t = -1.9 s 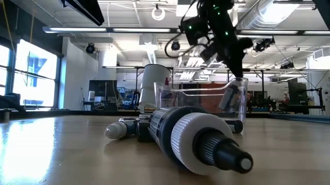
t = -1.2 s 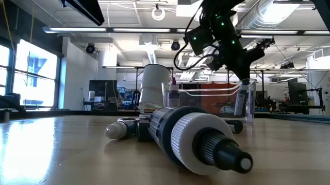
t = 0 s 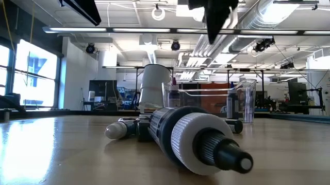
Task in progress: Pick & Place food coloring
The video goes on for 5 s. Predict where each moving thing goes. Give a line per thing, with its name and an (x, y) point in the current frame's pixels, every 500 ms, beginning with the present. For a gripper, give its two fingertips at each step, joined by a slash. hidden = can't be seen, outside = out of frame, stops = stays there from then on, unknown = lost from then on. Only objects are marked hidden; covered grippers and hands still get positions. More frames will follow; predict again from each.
large red food coloring bottle: hidden hidden hidden hidden hidden hidden (176, 118) (175, 117) (172, 91) (181, 53) (214, 65)
small purple dropper bottle: (130, 123) (130, 123) (130, 123) (130, 123) (130, 123) (130, 123) (130, 123) (130, 123) (111, 123) (103, 123) (102, 123)
robot's left gripper: (99, 25)/(100, 23) (85, 21)/(85, 19) (87, 17)/(88, 15) stops
robot's right gripper: (211, 43)/(211, 44) (209, 44)/(209, 45) (198, 78)/(198, 78) (207, 92)/(206, 95) (216, 101)/(215, 103) (205, 117)/(204, 117) (204, 122)/(204, 121) (203, 121)/(204, 121) (200, 107)/(200, 107) (205, 46)/(206, 46) (230, 54)/(230, 53)

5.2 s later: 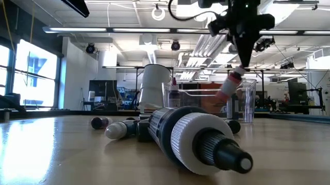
large red food coloring bottle: (231, 83) (236, 99) (239, 100) (241, 100) (238, 101) stops
robot's left gripper: (89, 16)/(89, 15) (89, 16)/(89, 15) (89, 16)/(89, 15) (89, 17)/(89, 15) (89, 17)/(89, 15) (88, 17)/(89, 15) (89, 17)/(89, 15) (87, 17)/(88, 15) (86, 18)/(86, 17) outside (123, 12)/(108, 6)
robot's right gripper: (247, 66)/(246, 66) (249, 79)/(247, 79) (252, 79)/(249, 80) (246, 81)/(243, 81) (243, 81)/(240, 81) (242, 82)/(238, 82) (253, 73)/(246, 73) (206, 34)/(204, 37) (203, 32)/(190, 40) (256, 53)/(243, 56) outside

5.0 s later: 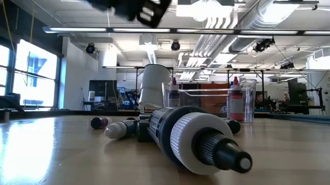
large black food coloring bottle: (194, 140) (194, 140) (194, 140) (194, 140) (202, 138) (222, 134) (225, 133) (247, 104) hidden hidden hidden
robot's left gripper: (123, 12)/(108, 6) (152, 93)/(139, 89) (205, 37)/(195, 31) (205, 41)/(191, 35) (210, 81)/(173, 77) (188, 135)/(150, 140) (188, 136)/(161, 140) (212, 115)/(198, 112) (263, 63)/(266, 57) outside outside
robot's right gripper: outside outside outside outside outside outside outside (251, 4)/(240, 9) outside outside outside

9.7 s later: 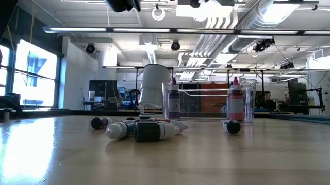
large black food coloring bottle: hidden (253, 5) (227, 31) (188, 73) (182, 90) (178, 100) stops
robot's left gripper: outside outside outside outside outside outside outside outside outside (85, 30)/(80, 20) (106, 49)/(105, 41)
robot's right gripper: outside outside (214, 15)/(216, 15) (183, 59)/(184, 60) (172, 82)/(174, 82) (171, 86)/(173, 87) (168, 81)/(171, 82) (170, 46)/(173, 49) outside (212, 73)/(210, 75) (229, 105)/(232, 110)

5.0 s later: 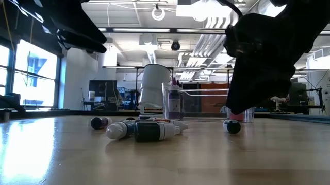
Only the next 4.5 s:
small dark dropper bottle: (232, 126) (234, 126) (229, 126) (193, 83) (199, 88) (193, 108) (193, 111) (194, 114) stops
robot's left gripper: (106, 49)/(105, 41) (106, 47)/(104, 39) (106, 48)/(104, 39) (106, 48)/(104, 39) (106, 48)/(104, 39) (105, 48)/(104, 40) (104, 51)/(102, 41) (97, 92)/(103, 85) (98, 113)/(106, 107) (100, 116)/(109, 109)
robot's right gripper: (229, 105)/(232, 110) (226, 132)/(230, 134) (224, 132)/(226, 132) (184, 67)/(186, 69) (198, 87)/(200, 87) (196, 87)/(200, 87) (178, 41)/(180, 44) (189, 81)/(189, 82) (181, 87)/(183, 87) (174, 83)/(174, 82)

